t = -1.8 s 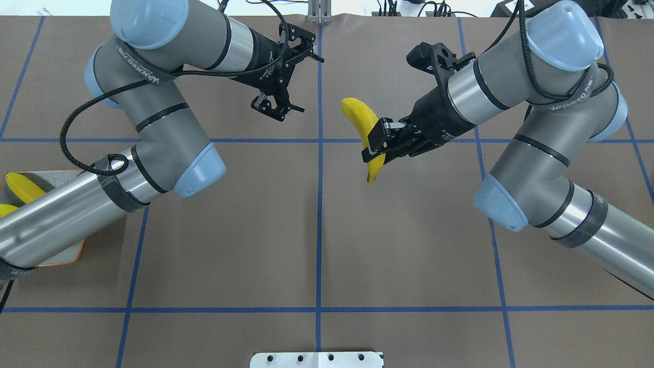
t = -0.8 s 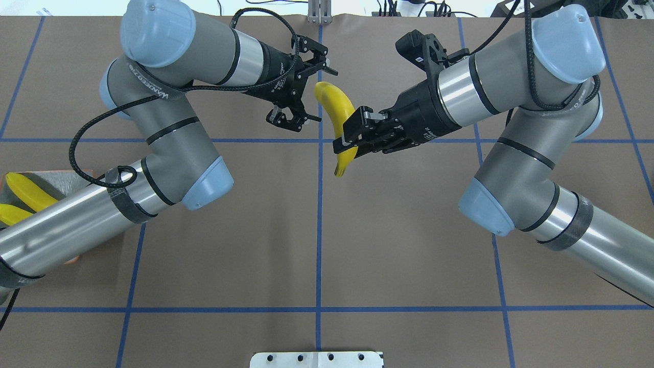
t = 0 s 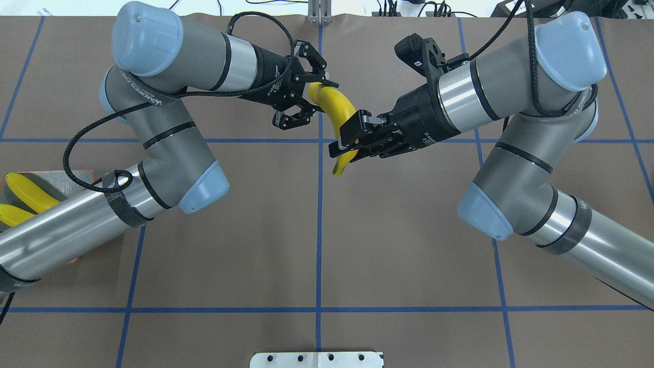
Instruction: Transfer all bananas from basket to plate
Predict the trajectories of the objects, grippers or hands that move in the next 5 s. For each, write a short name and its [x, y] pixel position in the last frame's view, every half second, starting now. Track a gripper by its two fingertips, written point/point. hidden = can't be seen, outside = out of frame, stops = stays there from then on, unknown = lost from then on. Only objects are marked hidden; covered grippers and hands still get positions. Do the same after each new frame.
short yellow banana: [340, 122] [287, 124] [221, 138] [131, 176] [41, 214] [18, 213] [18, 208] [12, 222] [17, 240] [20, 253] [20, 254]
robot's left gripper: [327, 109]/[334, 87] [306, 117]/[312, 97] [201, 122]/[206, 103] [100, 168]/[111, 152] [17, 206]/[31, 190] outside/[0, 183] outside outside outside/[0, 220] outside/[2, 229] outside/[1, 230]
robot's right gripper: [331, 152]/[346, 156] [350, 139]/[382, 150] [414, 126]/[442, 140] [447, 118]/[475, 133] [457, 118]/[484, 133] [461, 121]/[489, 136] [467, 124]/[494, 139] [469, 126]/[497, 141] [471, 128]/[499, 142] [480, 134]/[507, 148] [482, 136]/[509, 150]

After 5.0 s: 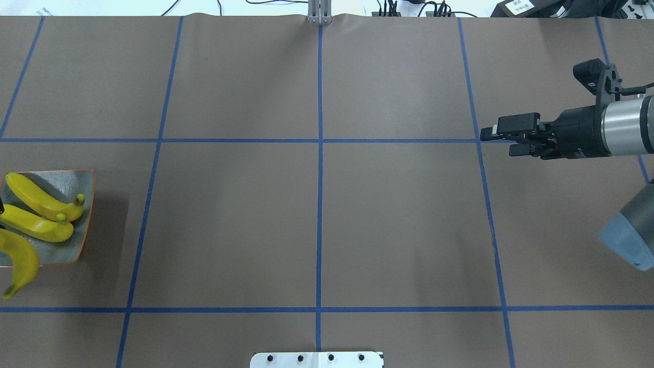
short yellow banana: [19, 255] [24, 253] [25, 239] stops
robot's left gripper: outside/[0, 230] outside/[5, 226] outside/[12, 212] [20, 200]/[44, 158] [73, 156]/[96, 113] [84, 150]/[108, 106] stops
robot's right gripper: [482, 136]/[509, 150] [484, 135]/[511, 150] [493, 134]/[519, 149] [587, 134]/[613, 145] outside outside outside outside outside outside outside

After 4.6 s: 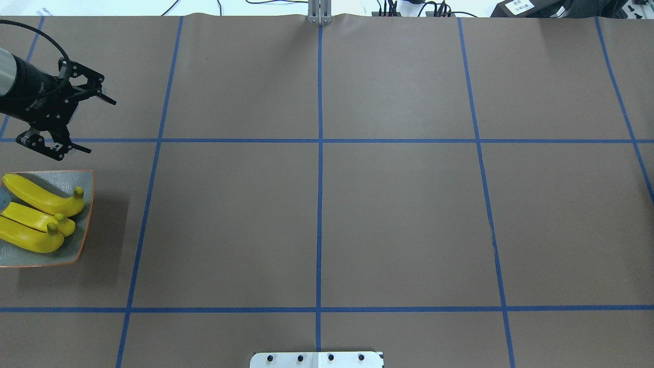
long yellow banana: hidden hidden hidden hidden hidden hidden [465, 150] [397, 172] [376, 174] [359, 169] [354, 170]
robot's left gripper: [89, 149]/[112, 105] [88, 149]/[111, 105] [88, 149]/[111, 106] [101, 152]/[125, 110] [169, 142]/[196, 100] [213, 128]/[240, 84] [250, 129]/[276, 85] [275, 142]/[304, 100] [307, 150]/[338, 110] [325, 155]/[356, 116] [330, 153]/[356, 120]
robot's right gripper: outside outside outside outside outside [577, 124]/[592, 118] [435, 148]/[452, 147] [385, 165]/[402, 166] [363, 169]/[381, 169] [346, 160]/[364, 161] [341, 159]/[359, 160]

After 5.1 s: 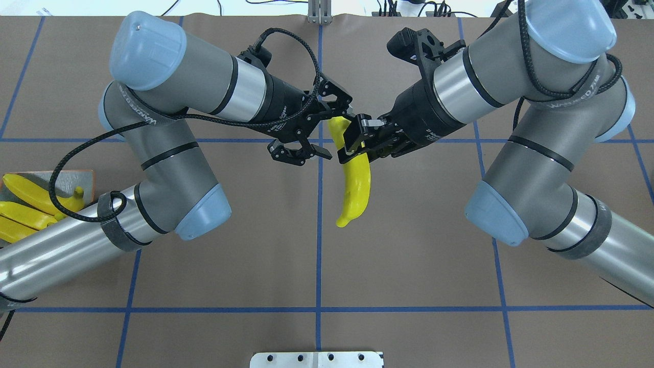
long yellow banana: [354, 171] [346, 171] [338, 172] [276, 167] [153, 158] [60, 165] [37, 171] [34, 173] [38, 174] [51, 191] [55, 204]
robot's left gripper: [332, 152]/[356, 121] [341, 146]/[355, 127] [339, 146]/[353, 128] [276, 146]/[287, 129] [141, 137]/[150, 119] [32, 154]/[40, 137] outside/[6, 152] outside [4, 181]/[7, 165] [26, 199]/[31, 183] [24, 203]/[33, 179]
robot's right gripper: [340, 159]/[358, 160] [335, 159]/[353, 161] [336, 153]/[369, 159] [396, 143]/[427, 154] [470, 123]/[498, 139] [503, 121]/[531, 137] [515, 126]/[544, 140] [520, 126]/[549, 138] stops

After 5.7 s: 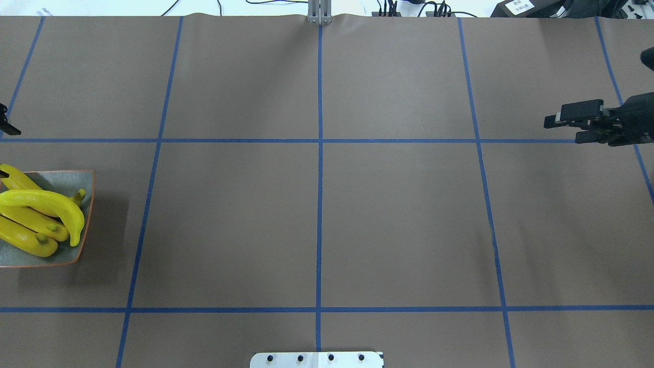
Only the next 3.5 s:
robot's left gripper: [5, 176]/[17, 136] [7, 145]/[29, 103] outside/[9, 98] outside outside outside stops
robot's right gripper: [549, 123]/[579, 137] [651, 119]/outside outside outside outside outside stops

